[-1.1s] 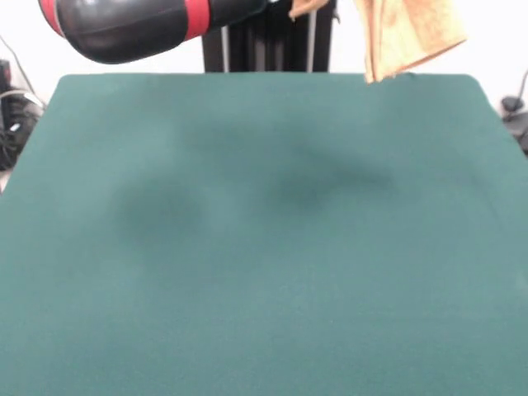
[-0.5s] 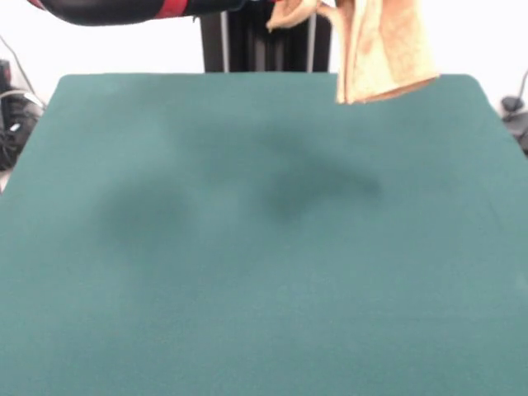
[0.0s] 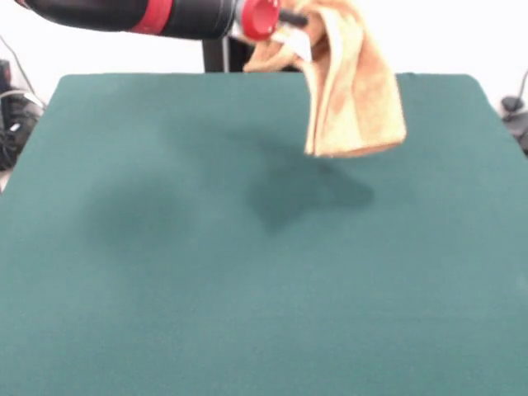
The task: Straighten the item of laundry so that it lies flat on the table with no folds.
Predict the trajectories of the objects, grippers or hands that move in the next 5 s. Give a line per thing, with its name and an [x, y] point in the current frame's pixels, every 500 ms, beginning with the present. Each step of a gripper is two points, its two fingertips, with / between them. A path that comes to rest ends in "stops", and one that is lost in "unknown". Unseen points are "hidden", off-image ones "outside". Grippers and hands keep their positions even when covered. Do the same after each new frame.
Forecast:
orange towel: [338, 78] [304, 144] [287, 178] [287, 179] [293, 176] [309, 169] [324, 165] [323, 169] [323, 168] [331, 162] [357, 159]
gripper: [302, 19]/[302, 19] [272, 104]/[271, 104] [235, 174]/[235, 174] [233, 186]/[233, 186] [238, 182]/[238, 182] [273, 158]/[273, 158] [288, 143]/[288, 143] [276, 167]/[276, 167] [278, 174]/[278, 174] [284, 165]/[284, 165] [315, 140]/[315, 140]

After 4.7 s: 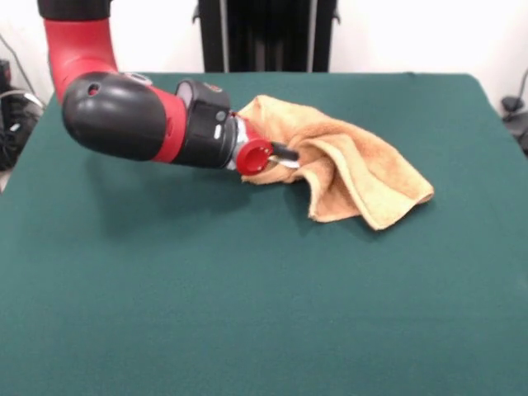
orange towel: [337, 158] [371, 159] [406, 162] [437, 171] [449, 170] [408, 157] [364, 141] [329, 142] [304, 148] [285, 156] [277, 161]
gripper: [293, 157]/[293, 157] [336, 135]/[336, 135] [382, 152]/[382, 152] [424, 162]/[424, 162] [443, 156]/[443, 156] [377, 133]/[377, 133] [318, 122]/[318, 122] [279, 139]/[278, 139] [255, 152]/[255, 152] [238, 162]/[238, 162] [229, 168]/[229, 168]

